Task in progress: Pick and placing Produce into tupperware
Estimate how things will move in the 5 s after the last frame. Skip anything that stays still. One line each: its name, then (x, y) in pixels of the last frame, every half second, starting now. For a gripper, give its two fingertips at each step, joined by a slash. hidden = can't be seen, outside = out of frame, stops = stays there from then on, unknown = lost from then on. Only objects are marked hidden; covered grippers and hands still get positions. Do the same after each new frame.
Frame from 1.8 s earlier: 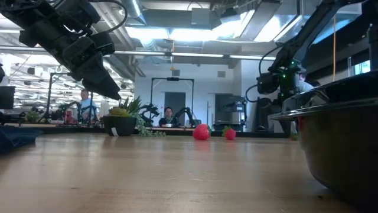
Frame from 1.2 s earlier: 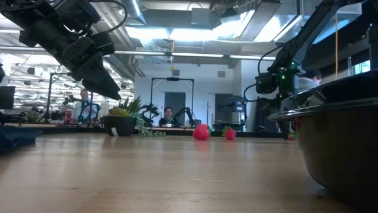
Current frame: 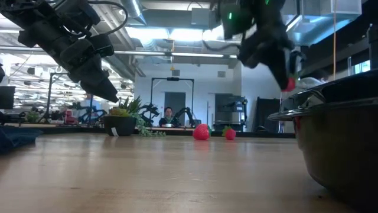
robot's right gripper: (283, 89)/(289, 91) (369, 40)/(372, 52) outside outside outside outside (286, 50)/(287, 74) (217, 76)/(226, 85) (223, 89)/(233, 95) (222, 89)/(236, 96) (218, 87)/(235, 96)

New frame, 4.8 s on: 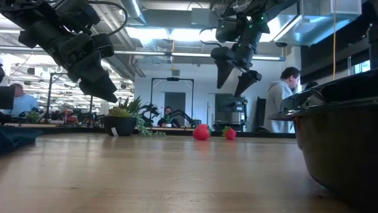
small red strawberry: (229, 134) (229, 134) (229, 134) (229, 134) (229, 134) (229, 134) (232, 134) (234, 134) (243, 104) (287, 66) (360, 33)
robot's left gripper: (117, 102)/(115, 92) (117, 101)/(115, 93) (117, 101)/(115, 93) (117, 101)/(115, 93) (117, 101)/(115, 93) (117, 101)/(115, 93) (117, 101)/(115, 93) (117, 101)/(115, 93) (116, 102)/(114, 94) (110, 107)/(107, 100) (111, 106)/(109, 98)
robot's right gripper: (219, 88)/(235, 96) (218, 99)/(236, 106) (220, 126)/(239, 128) (220, 130)/(239, 132) (222, 139)/(242, 139) (223, 139)/(243, 140) (227, 140)/(240, 140) (230, 140)/(237, 140) (235, 112)/(241, 113) (261, 69)/(267, 71) outside

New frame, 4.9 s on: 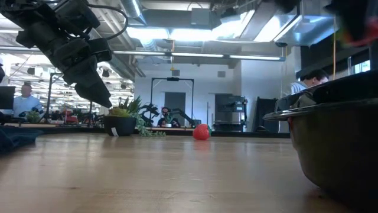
robot's right gripper: (351, 40)/(356, 45) outside outside outside outside (249, 52)/(257, 74) (177, 40)/(181, 55) (174, 41)/(178, 54) (174, 42)/(180, 58) (188, 50)/(195, 65) (197, 57)/(205, 69)

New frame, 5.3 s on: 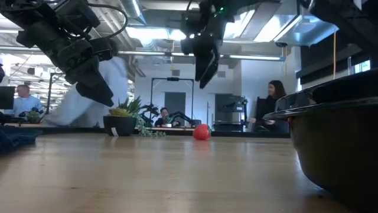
large red strawberry: (202, 132) (202, 132) (202, 132) (202, 132) (202, 132) (202, 132) (202, 126) (202, 108) (211, 39) hidden hidden
robot's right gripper: (197, 78)/(202, 86) (195, 98)/(197, 101) (194, 105)/(198, 108) (196, 120)/(198, 121) (198, 127)/(199, 128) (204, 136)/(204, 135) (204, 136)/(204, 135) (211, 121)/(211, 122) (207, 47)/(209, 59) outside outside

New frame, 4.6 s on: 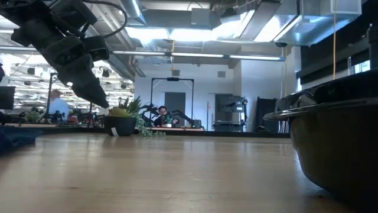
robot's left gripper: (108, 107)/(104, 99) (108, 107)/(105, 97) (108, 106)/(106, 97) (109, 106)/(107, 96) (112, 103)/(109, 92) (123, 92)/(121, 79) (143, 59)/(140, 44) (126, 43)/(122, 30) (110, 34)/(103, 21) (103, 40)/(94, 27) (104, 50)/(95, 37)
robot's right gripper: outside outside outside outside (355, 36)/(341, 39) (225, 13)/(224, 16) (185, 9)/(185, 16) (229, 24)/(229, 30) (269, 29)/(268, 35) (290, 32)/(288, 39) (297, 27)/(295, 36)

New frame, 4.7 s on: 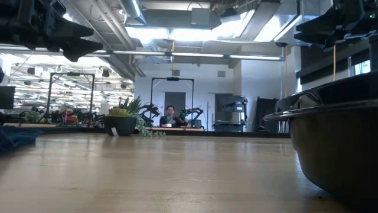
robot's left gripper: (103, 47)/(94, 35) (104, 49)/(95, 36) (104, 47)/(95, 35) (107, 48)/(97, 35) (106, 55)/(95, 42) stops
robot's right gripper: (294, 28)/(292, 36) (293, 29)/(291, 37) (287, 49)/(286, 56) (287, 50)/(285, 56) (287, 68)/(285, 74) stops

